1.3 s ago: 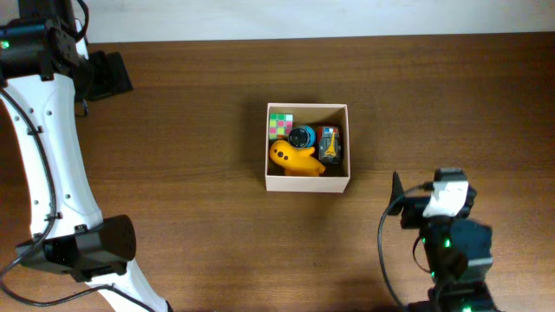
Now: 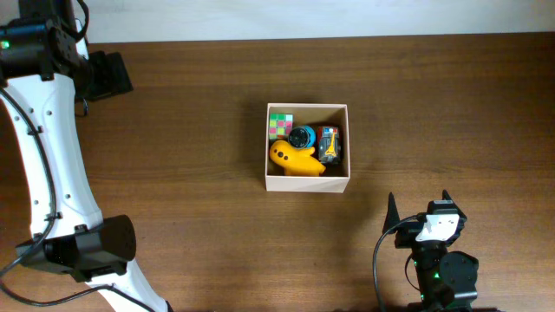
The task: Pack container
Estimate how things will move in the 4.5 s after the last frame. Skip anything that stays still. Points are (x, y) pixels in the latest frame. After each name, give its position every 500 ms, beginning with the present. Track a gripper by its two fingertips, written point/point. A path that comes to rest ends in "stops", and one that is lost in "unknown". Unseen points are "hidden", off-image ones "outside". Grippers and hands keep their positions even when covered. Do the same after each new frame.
robot's left gripper: (70, 102)/(122, 87) (70, 102)/(122, 87) (70, 102)/(122, 87) (10, 107)/(76, 83) (77, 186)/(128, 166) (128, 212)/(172, 201) (136, 214)/(179, 205) stops

